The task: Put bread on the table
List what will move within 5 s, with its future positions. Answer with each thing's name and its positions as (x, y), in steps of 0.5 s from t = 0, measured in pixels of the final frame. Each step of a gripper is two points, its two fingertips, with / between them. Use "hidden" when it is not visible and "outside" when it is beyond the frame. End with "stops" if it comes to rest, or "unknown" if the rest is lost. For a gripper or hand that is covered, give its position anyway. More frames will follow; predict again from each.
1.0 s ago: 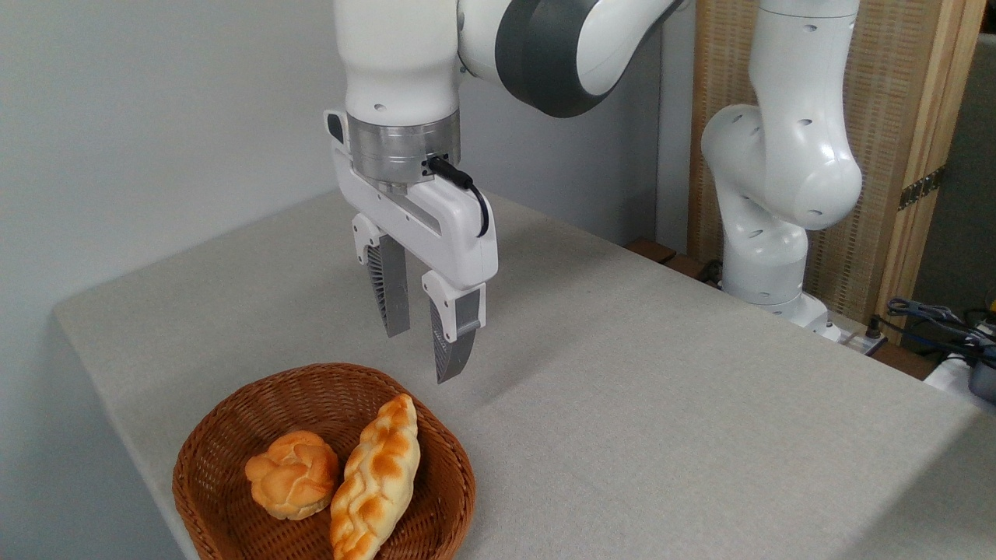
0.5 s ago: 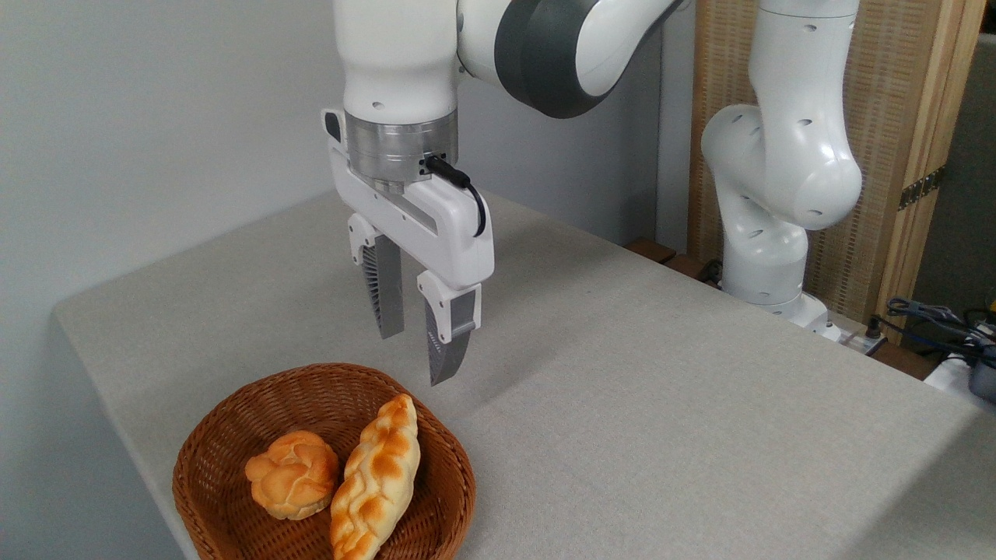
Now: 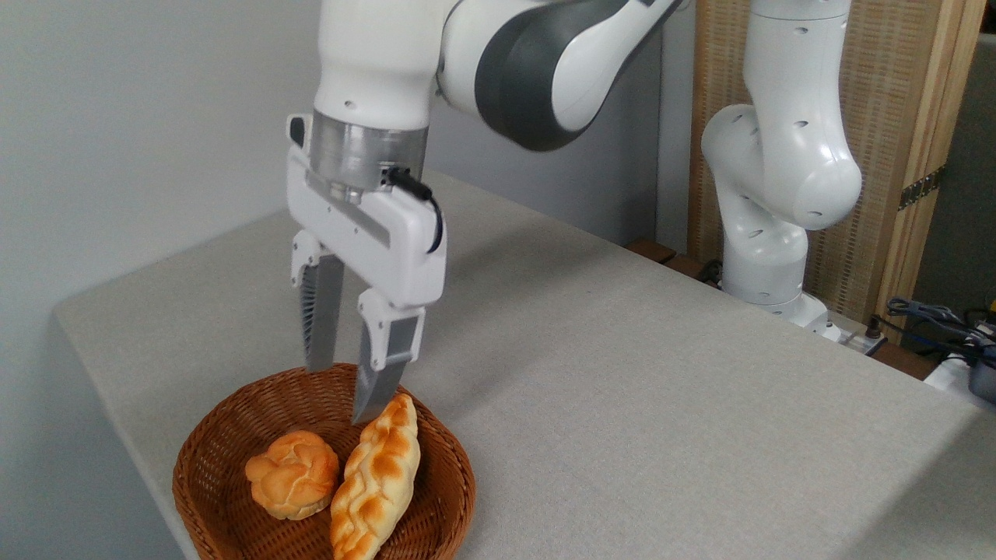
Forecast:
round bread roll: (293, 474) (293, 474) (290, 474) (289, 474) (281, 466) (268, 451) (339, 369) (413, 338) (436, 348) (445, 358) (454, 358)
robot gripper: (317, 370)/(364, 420) (279, 422)/(321, 473) (275, 444)/(310, 492) (275, 451)/(305, 497) (268, 443)/(294, 484) (255, 426)/(279, 462) (323, 348)/(351, 380) (395, 320)/(425, 349) (418, 333)/(448, 360) (411, 343)/(444, 372) (376, 338)/(417, 376)

